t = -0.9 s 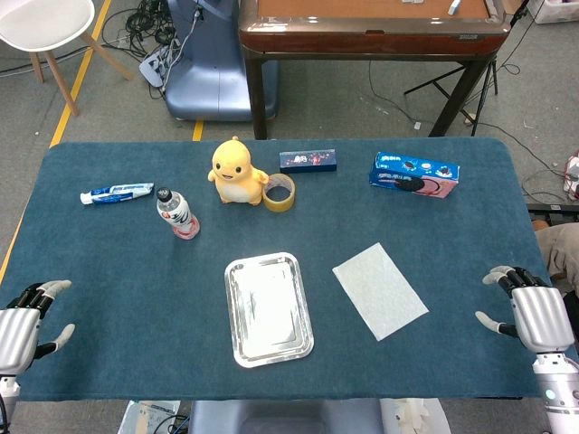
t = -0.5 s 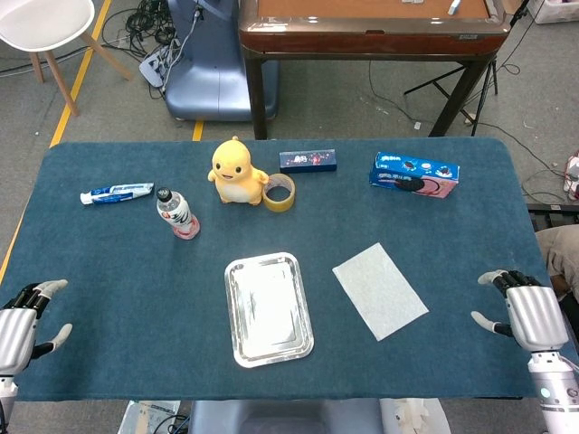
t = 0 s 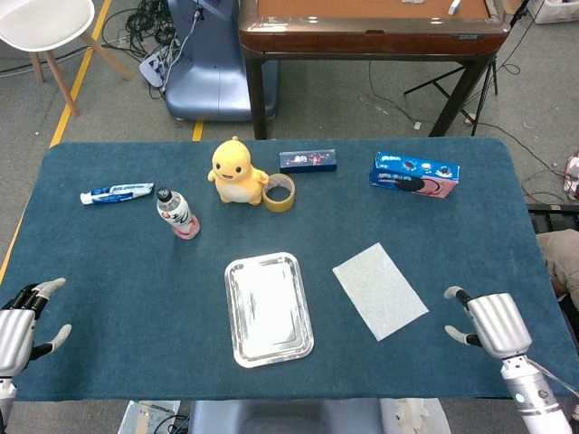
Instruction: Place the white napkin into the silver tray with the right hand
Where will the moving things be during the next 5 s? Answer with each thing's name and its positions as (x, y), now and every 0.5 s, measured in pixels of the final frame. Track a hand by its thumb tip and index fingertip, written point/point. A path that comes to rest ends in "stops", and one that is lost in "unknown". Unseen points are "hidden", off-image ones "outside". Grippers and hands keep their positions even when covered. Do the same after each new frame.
white napkin: (380, 291) (380, 291) (380, 291) (380, 291) (380, 291) (377, 285) (373, 274) (368, 264) (341, 261) (314, 263) (276, 278)
left robot hand: (70, 326)/(64, 280) (67, 325)/(61, 279) (64, 324)/(58, 278) (61, 323)/(53, 277) (57, 322)/(49, 276) (57, 322)/(48, 276) (55, 322)/(46, 276) (51, 321)/(41, 275) (47, 320)/(36, 274) (43, 320)/(30, 273) (38, 319)/(24, 272)
right robot hand: (446, 327)/(445, 296) (428, 333)/(421, 302) (415, 336)/(403, 307) (405, 335)/(389, 308) (395, 334)/(381, 307) (388, 324)/(379, 304) (380, 309)/(377, 296) (364, 291)/(360, 279) (331, 279)/(327, 267) (299, 278)/(292, 266) (262, 295)/(252, 283)

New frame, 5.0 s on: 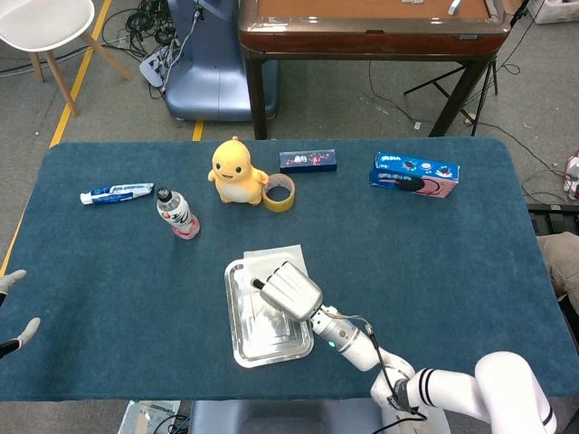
white napkin: (276, 278) (265, 296) (266, 299) (269, 297) (268, 300) (268, 306) stops
left robot hand: (38, 319)/(24, 272) (35, 319)/(22, 273) (36, 320)/(26, 280) (36, 320)/(27, 281) (37, 321)/(29, 282) (37, 321)/(28, 282) (37, 321)/(29, 282) (38, 322)/(29, 283) (38, 322)/(30, 283) (40, 323)/(33, 284) (46, 325)/(41, 286)
right robot hand: (262, 295)/(252, 283) (255, 319)/(245, 307) (257, 323)/(248, 312) (262, 320)/(253, 309) (260, 323)/(251, 311) (257, 333)/(243, 310) (255, 338)/(232, 305) (256, 344)/(228, 303) (268, 349)/(240, 307) (296, 329)/(276, 298) (342, 312)/(325, 284)

